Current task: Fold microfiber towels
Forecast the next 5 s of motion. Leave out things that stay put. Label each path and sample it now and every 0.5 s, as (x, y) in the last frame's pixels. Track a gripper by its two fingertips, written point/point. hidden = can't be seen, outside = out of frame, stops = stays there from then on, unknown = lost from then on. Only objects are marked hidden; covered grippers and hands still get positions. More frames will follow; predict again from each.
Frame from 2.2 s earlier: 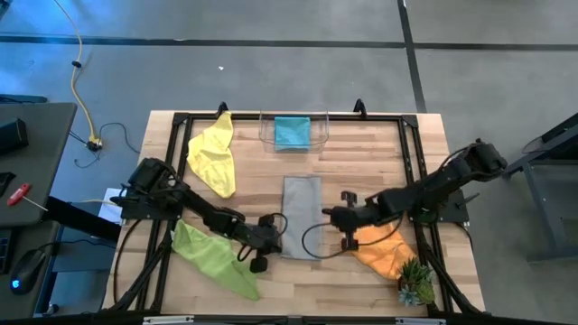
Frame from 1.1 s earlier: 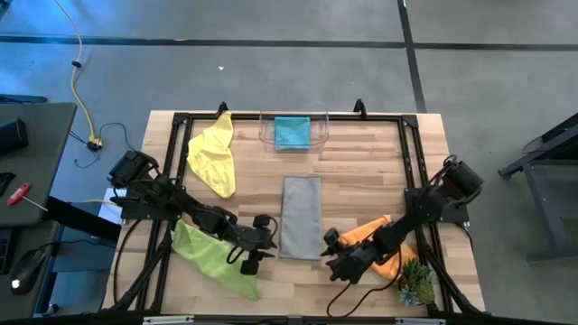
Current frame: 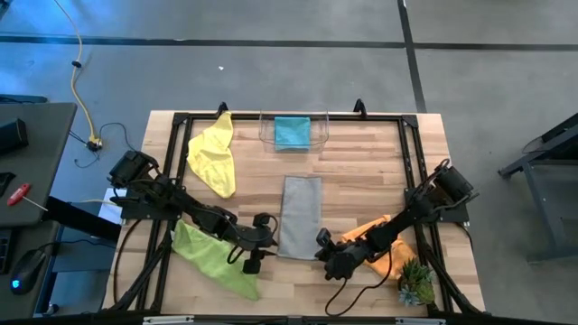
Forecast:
gray microfiber towel: (301, 218) (301, 214) (300, 209) (300, 201) (300, 192) (296, 181) (295, 180) (294, 179) (294, 179) (294, 179) (296, 185)
robot's left gripper: (278, 247)/(276, 255) (277, 232)/(276, 240) (293, 199)/(293, 200) (291, 190)/(291, 190) (274, 165)/(274, 165) (272, 176)/(272, 176) (273, 177)/(273, 177) (274, 178)/(274, 178) (274, 178)/(274, 178) (271, 177)/(271, 177) (277, 199)/(277, 199)
robot's right gripper: (316, 256)/(315, 255) (314, 249)/(314, 249) (309, 228)/(309, 228) (309, 202)/(309, 202) (313, 179)/(313, 179) (306, 164)/(306, 164) (301, 157)/(301, 157) (292, 158)/(292, 158) (290, 160)/(291, 156) (296, 159)/(299, 150) (300, 184)/(300, 183)

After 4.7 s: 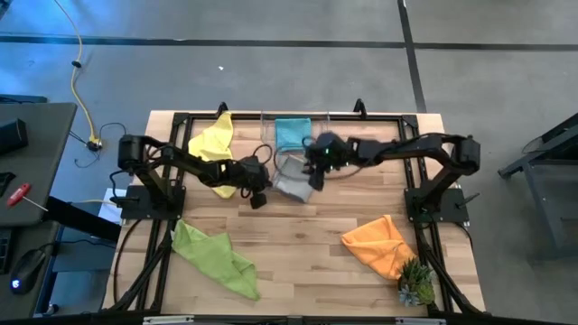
gray microfiber towel: (294, 180) (298, 189) (300, 194) (302, 193) (305, 195) stops
robot's left gripper: (272, 185)/(272, 185) (283, 208)/(283, 208) (289, 216)/(289, 216) (276, 183)/(276, 183) (281, 198)/(281, 198) (278, 206)/(278, 207) (287, 193)/(284, 201) (289, 194)/(284, 202) (290, 196)/(288, 199) (288, 193)/(287, 193) (292, 193)/(292, 193)
robot's right gripper: (301, 173)/(302, 168) (299, 191)/(300, 189) (305, 200)/(305, 200) (311, 215)/(311, 215) (325, 202)/(325, 202) (331, 203)/(332, 201) (326, 208)/(327, 201) (325, 208)/(326, 201) (325, 208)/(326, 201) (325, 208)/(326, 202) (314, 217)/(316, 207)

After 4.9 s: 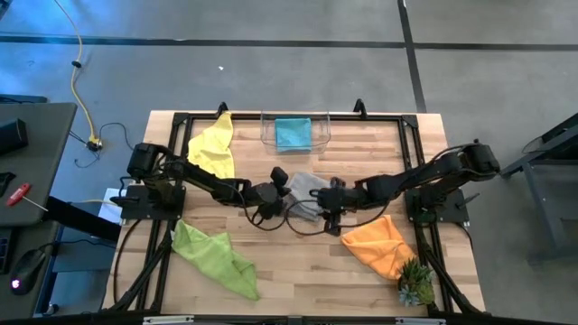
robot's left gripper: (291, 191)/(291, 191) (291, 196)/(291, 196) (291, 194)/(291, 194) (289, 192)/(289, 192) (284, 208)/(284, 210) (284, 207)/(282, 216) (280, 208)/(278, 214) (277, 214)/(274, 221) (280, 211)/(276, 220) (285, 210)/(283, 215) (291, 210)/(291, 211)
robot's right gripper: (317, 215)/(318, 207) (306, 216)/(312, 202) (306, 211)/(314, 199) (317, 205)/(317, 204) (318, 208)/(319, 205) (321, 213)/(325, 203) (319, 221)/(321, 211) (310, 227)/(311, 219) (310, 221)/(310, 214) stops

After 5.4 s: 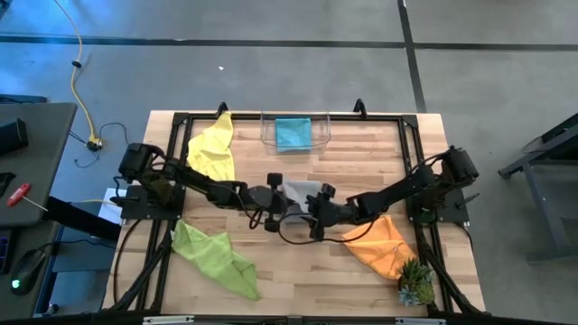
robot's left gripper: (295, 203)/(295, 203) (295, 198)/(295, 198) (293, 197)/(293, 197) (288, 213)/(288, 213) (285, 208)/(283, 216) (282, 192)/(281, 197) (281, 197)/(280, 197) (283, 190)/(282, 192) (287, 186)/(287, 186) (286, 181)/(286, 181) (287, 188)/(287, 188)
robot's right gripper: (301, 217)/(304, 204) (299, 213)/(305, 202) (310, 202)/(311, 201) (312, 207)/(312, 207) (311, 220)/(313, 211) (325, 214)/(328, 206) (325, 217)/(325, 216) (333, 208)/(333, 207) (321, 214)/(321, 214) stops

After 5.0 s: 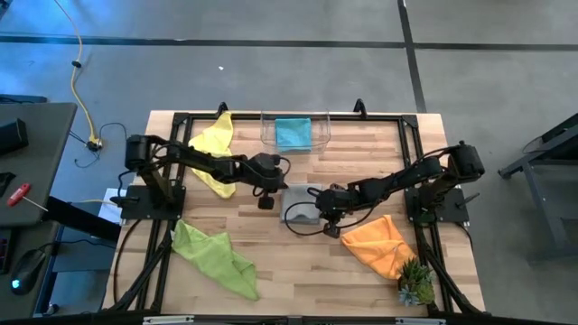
gray microfiber towel: (301, 203) (300, 201) (300, 201) (300, 201) (300, 198) (301, 193) (299, 179) (295, 152) (292, 130) stops
robot's left gripper: (287, 188)/(287, 188) (287, 180)/(287, 180) (285, 179)/(284, 185) (292, 183)/(291, 192) (292, 188)/(292, 188) (296, 180)/(296, 180) (290, 166)/(290, 167) (282, 122)/(282, 122) (280, 115)/(281, 115) (279, 117)/(280, 118) (275, 113)/(276, 116)
robot's right gripper: (320, 218)/(320, 218) (322, 220)/(323, 217) (318, 204)/(319, 198) (315, 203)/(316, 195) (314, 194)/(317, 183) (311, 192)/(312, 181) (309, 179)/(309, 179) (303, 132)/(303, 132) (299, 125)/(299, 125) (303, 123)/(303, 123) (305, 125)/(305, 125)

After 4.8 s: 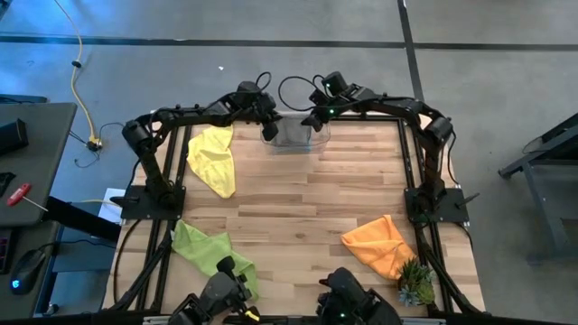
robot's left gripper: (278, 115)/(279, 116) (268, 108)/(273, 116) (270, 107)/(272, 111) (271, 108)/(271, 108) (271, 109)/(272, 111) (274, 112)/(274, 112) (269, 116)/(269, 116) (268, 112)/(268, 112) (284, 119)/(284, 119) (289, 121)/(289, 121) (282, 126)/(282, 126)
robot's right gripper: (304, 124)/(304, 124) (305, 125)/(305, 125) (305, 123)/(305, 123) (303, 128)/(303, 128) (302, 126)/(304, 121) (296, 126)/(296, 125) (288, 130)/(288, 130) (284, 134)/(284, 134) (300, 119)/(300, 119) (316, 126)/(316, 126) (317, 126)/(317, 126)

